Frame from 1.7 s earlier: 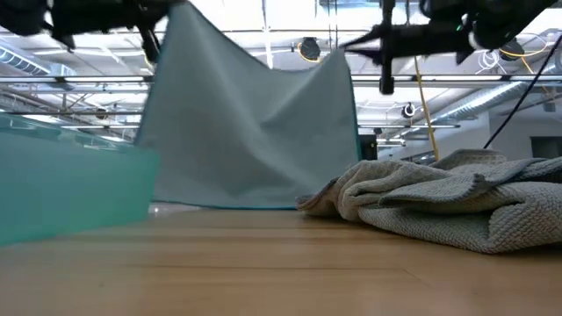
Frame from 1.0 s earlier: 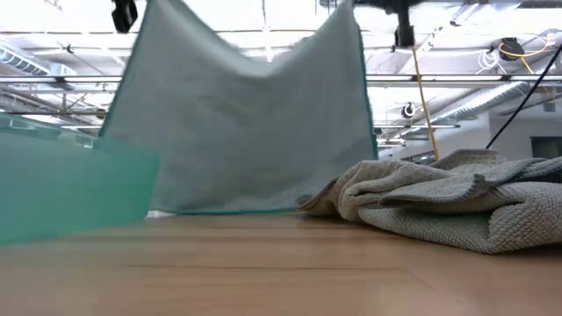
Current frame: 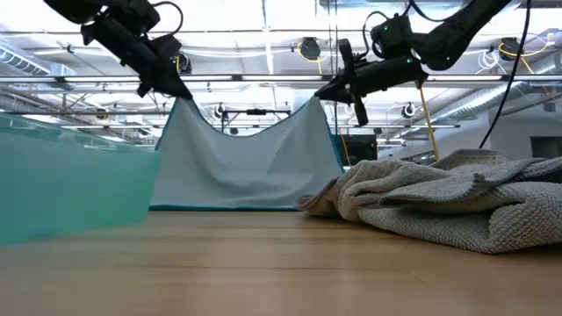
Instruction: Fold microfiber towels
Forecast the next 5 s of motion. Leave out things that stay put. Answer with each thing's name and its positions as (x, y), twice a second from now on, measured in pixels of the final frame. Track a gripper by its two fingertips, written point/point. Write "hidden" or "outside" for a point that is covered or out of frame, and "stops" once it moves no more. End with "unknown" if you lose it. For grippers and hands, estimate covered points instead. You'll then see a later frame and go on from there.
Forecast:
light blue microfiber towel: (249, 164) (249, 166) (250, 168) (250, 172) (249, 182) (247, 189) stops
robot's left gripper: (193, 99)/(193, 99) (197, 113)/(197, 113) (196, 114)/(196, 114) (177, 120)/(177, 120) (152, 144)/(152, 144) (136, 162)/(136, 162) (140, 169)/(140, 168) (139, 172)/(140, 160) (164, 160)/(168, 149) (167, 165)/(177, 153) (170, 149)/(181, 132)
robot's right gripper: (313, 97)/(314, 97) (328, 121)/(328, 121) (327, 121)/(328, 121) (334, 138)/(334, 138) (349, 159)/(349, 160) (367, 183)/(367, 183) (371, 191)/(371, 191) (365, 186)/(374, 198) (358, 153)/(366, 166) (366, 103)/(374, 118) (374, 96)/(382, 112)

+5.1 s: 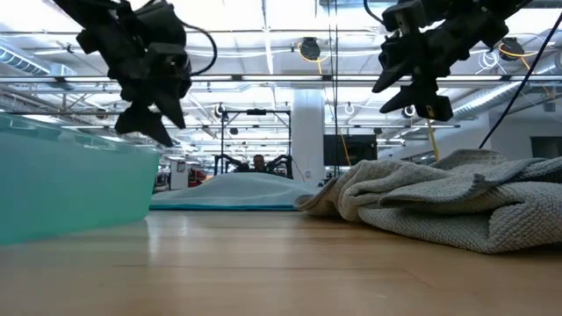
light blue microfiber towel: (247, 193) (247, 193) (247, 193) (247, 193) (247, 193) (246, 193) (235, 188) (217, 179) (211, 176) stops
robot's left gripper: (172, 145)/(184, 126) (189, 103)/(193, 84) (183, 129)/(179, 122) (172, 179)/(166, 178) (175, 191)/(166, 189) (161, 204)/(160, 204) (163, 174)/(162, 174) (172, 134)/(172, 134) (170, 123)/(170, 123) (175, 114)/(175, 114) (177, 114)/(176, 113)
robot's right gripper: (375, 94)/(383, 111) (384, 86)/(389, 104) (382, 85)/(390, 103) (362, 94)/(373, 109) (349, 79)/(358, 95) (348, 85)/(356, 99) (320, 76)/(324, 91) (231, 80)/(236, 101) (193, 102)/(197, 120) (180, 112)/(185, 126) (181, 114)/(182, 120)

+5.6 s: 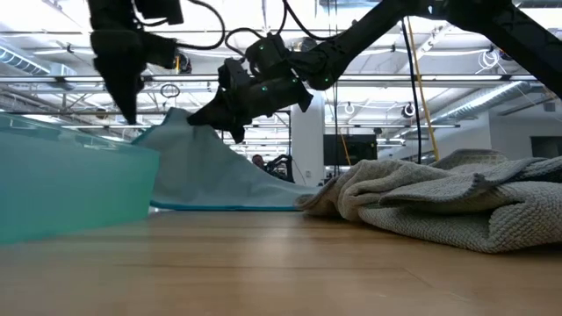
light blue microfiber towel: (209, 172) (209, 172) (209, 172) (216, 161) (232, 133) (245, 116) (257, 102) (268, 126) (273, 139) (276, 151) (277, 161)
robot's left gripper: (132, 125)/(131, 118) (124, 160)/(125, 149) (120, 171)/(122, 164) (130, 159)/(131, 159) (148, 72)/(148, 71) outside outside (213, 40)/(213, 40) outside (241, 98)/(241, 98) (238, 90)/(237, 90)
robot's right gripper: (188, 122)/(188, 122) (191, 123)/(191, 123) (193, 126)/(193, 126) (193, 126)/(194, 126) (202, 57)/(203, 57) outside outside (266, 41)/(266, 41) (277, 2)/(277, 2) (292, 110)/(292, 110) (294, 114)/(294, 114)

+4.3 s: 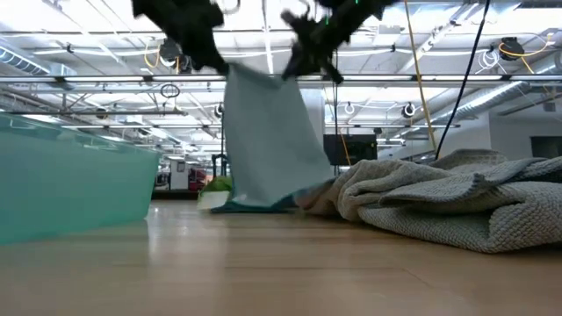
light blue microfiber towel: (276, 147) (277, 157) (278, 166) (279, 175) (279, 175) (276, 165) (276, 167) (277, 171) (279, 178) stops
robot's left gripper: (231, 74)/(231, 74) (244, 89)/(244, 89) (239, 102)/(239, 102) (243, 135)/(243, 135) (258, 119)/(258, 119) (248, 110)/(249, 110) (246, 119)/(246, 119) (251, 125)/(251, 125) (253, 150)/(253, 149) (249, 152)/(249, 151) (244, 153)/(244, 152)
robot's right gripper: (283, 83)/(284, 84) (291, 109)/(291, 109) (302, 137)/(302, 137) (311, 160)/(311, 160) (293, 129)/(293, 130) (303, 123)/(303, 123) (303, 138)/(303, 138) (308, 155)/(308, 155) (312, 166)/(312, 166) stops

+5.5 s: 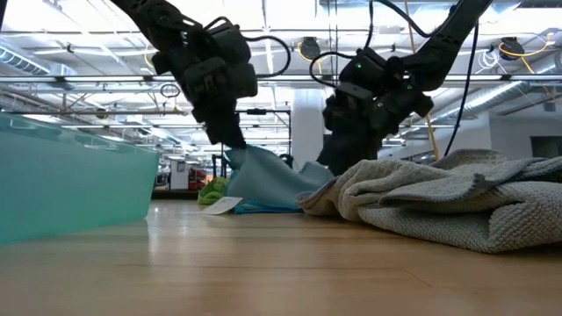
light blue microfiber towel: (278, 185) (275, 193) (274, 194) (274, 194) (274, 194) (274, 195) (275, 193) (277, 191) (273, 177) (272, 161) (271, 161)
robot's left gripper: (245, 151)/(244, 145) (252, 153)/(254, 139) (248, 150)/(247, 138) (241, 159)/(231, 149) (240, 187)/(232, 186) (249, 186)/(240, 187) (238, 205)/(227, 214) (224, 197)/(222, 198) (234, 138)/(233, 137) (263, 100)/(263, 100) (245, 125)/(245, 125)
robot's right gripper: (319, 166)/(324, 180) (329, 167)/(333, 180) (322, 144)/(324, 157) (336, 170)/(333, 179) (343, 184)/(336, 185) (345, 201)/(339, 200) (331, 192)/(331, 193) (323, 180)/(323, 180) (310, 156)/(310, 156) (304, 110)/(304, 111) (307, 120)/(307, 120)

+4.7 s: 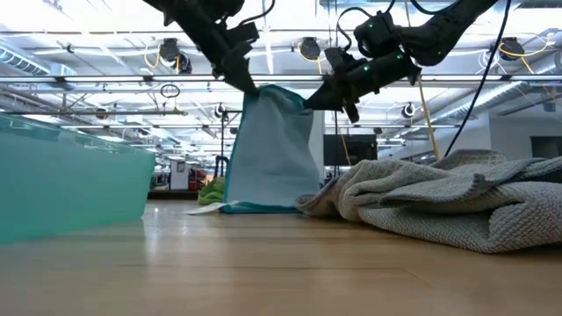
light blue microfiber towel: (272, 154) (271, 163) (272, 164) (273, 165) (274, 168) (276, 173) (277, 176) (276, 180) (274, 186) (272, 192) (271, 194)
robot's left gripper: (258, 98)/(258, 98) (241, 132)/(241, 132) (252, 126)/(252, 125) (252, 125)/(252, 125) (251, 133)/(251, 133) (242, 150)/(242, 150) (240, 154)/(240, 153) (237, 163)/(237, 162) (236, 173)/(236, 173) (227, 179)/(226, 173) (217, 110)/(223, 92)
robot's right gripper: (304, 107)/(304, 108) (314, 132)/(314, 133) (308, 112)/(309, 113) (313, 119)/(314, 119) (318, 129)/(318, 129) (322, 142)/(322, 142) (321, 136)/(321, 136) (326, 150)/(326, 150) (332, 157)/(332, 158) (338, 160)/(341, 168) (355, 116)/(365, 131)

